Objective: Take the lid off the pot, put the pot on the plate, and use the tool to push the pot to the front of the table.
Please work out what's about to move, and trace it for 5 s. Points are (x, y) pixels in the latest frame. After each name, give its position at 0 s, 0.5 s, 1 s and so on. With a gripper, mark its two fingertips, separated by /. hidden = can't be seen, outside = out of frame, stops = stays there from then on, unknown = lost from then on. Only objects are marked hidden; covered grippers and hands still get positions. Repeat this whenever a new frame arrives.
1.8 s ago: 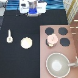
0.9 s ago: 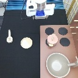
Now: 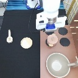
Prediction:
pink pot lid: (53, 39) (53, 39) (53, 39) (53, 39) (51, 39) (52, 38) (54, 32) (52, 27) (50, 27) (49, 28) (50, 28)
gripper: (44, 31)/(55, 30) (47, 37)/(56, 36) (47, 39)/(56, 38) (48, 39)/(56, 38) (51, 39)/(53, 38) (52, 38)/(53, 38) (53, 32)/(54, 32) (52, 27)/(53, 26) (49, 27)/(50, 27) (48, 28)/(49, 27) (49, 28)/(50, 28)

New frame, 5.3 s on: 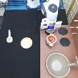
pink pot with cream handles: (51, 40) (51, 40) (51, 40) (51, 40) (51, 40) (51, 40) (51, 40) (51, 40) (51, 40) (51, 40) (50, 39)
reddish-brown toy food: (52, 40) (52, 40) (52, 40) (52, 40) (52, 40) (52, 40) (52, 40) (52, 40) (52, 40) (51, 39) (51, 38)
gripper: (50, 29)/(51, 29) (48, 29)/(54, 29) (48, 25)/(56, 24) (47, 26)/(56, 26) (46, 29)/(56, 28) (45, 33)/(55, 33) (41, 38)/(50, 38) (41, 39)/(49, 39) (41, 39)/(49, 39) (43, 39)/(48, 39) (45, 39)/(46, 39)

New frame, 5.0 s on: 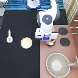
pink pot with cream handles: (50, 39) (46, 39) (41, 40) (36, 40) (30, 40) (24, 39) (27, 41) (26, 42) stops
reddish-brown toy food: (51, 38) (46, 39) (41, 39) (36, 40) (30, 40) (24, 39) (28, 41) (27, 42) stops
gripper: (45, 39)/(46, 39) (42, 40)/(44, 40) (35, 40)/(37, 40) (28, 39)/(30, 39) (22, 39)/(23, 39) (19, 39)/(20, 40) (23, 41)/(24, 41) (22, 42)/(23, 42) (22, 42)/(23, 42) (19, 41)/(24, 41) (10, 37)/(19, 38)

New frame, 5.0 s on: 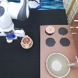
cream slotted spatula: (10, 37) (10, 37) (10, 37) (10, 37) (10, 37) (9, 37) (7, 37) (5, 35) (7, 31) (10, 27) (14, 25)
gripper: (10, 37)/(19, 38) (1, 34)/(11, 35) outside/(7, 33) (1, 32)/(9, 32) (7, 33)/(14, 33) (7, 32)/(12, 32) (8, 31)/(9, 31) (6, 30)/(8, 30) (8, 26)/(9, 26) (10, 22)/(12, 22) (14, 19)/(16, 19)

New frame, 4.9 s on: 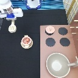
pink pot with cream handles: (26, 42) (26, 42) (26, 42) (26, 42) (27, 45) (28, 50) (29, 55) (29, 55) (27, 59) (26, 62) (26, 62)
round cream plate: (27, 43) (27, 43) (27, 43) (27, 43) (27, 46) (28, 52) (29, 57) (29, 57) (28, 61) (26, 63) (26, 64)
cream slotted spatula: (13, 25) (18, 25) (22, 26) (27, 26) (27, 33) (27, 38) (28, 43) (33, 42) (32, 47) (29, 48) (25, 49)
reddish-brown toy food: (27, 41) (27, 41) (27, 41) (27, 41) (27, 44) (28, 50) (29, 55) (29, 54) (28, 58) (26, 62) (26, 62)
gripper: (13, 20)/(15, 20) (21, 19)/(23, 19) (26, 19)/(28, 19) (26, 21)/(27, 21) (25, 27)/(27, 27) (25, 33)/(27, 33) (27, 36)/(29, 36) (32, 36)/(34, 36) (31, 40)/(33, 40) (28, 41)/(30, 41) (23, 40)/(25, 40)

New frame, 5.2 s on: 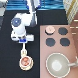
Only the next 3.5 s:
pink pot with cream handles: (26, 62) (27, 67) (28, 71) (28, 73) stops
round cream plate: (26, 64) (28, 68) (29, 72) (29, 73) stops
cream slotted spatula: (24, 49) (27, 53) (27, 56) (27, 56) (26, 52) (27, 49) (28, 46) (28, 46)
reddish-brown toy food: (26, 62) (28, 66) (28, 70) (28, 72) stops
gripper: (24, 42)/(25, 42) (26, 45)/(28, 45) (26, 48)/(28, 48) (26, 49)/(28, 49) (25, 45)/(27, 45) (25, 41)/(27, 41) (27, 39)/(29, 39) (27, 39)/(29, 39)

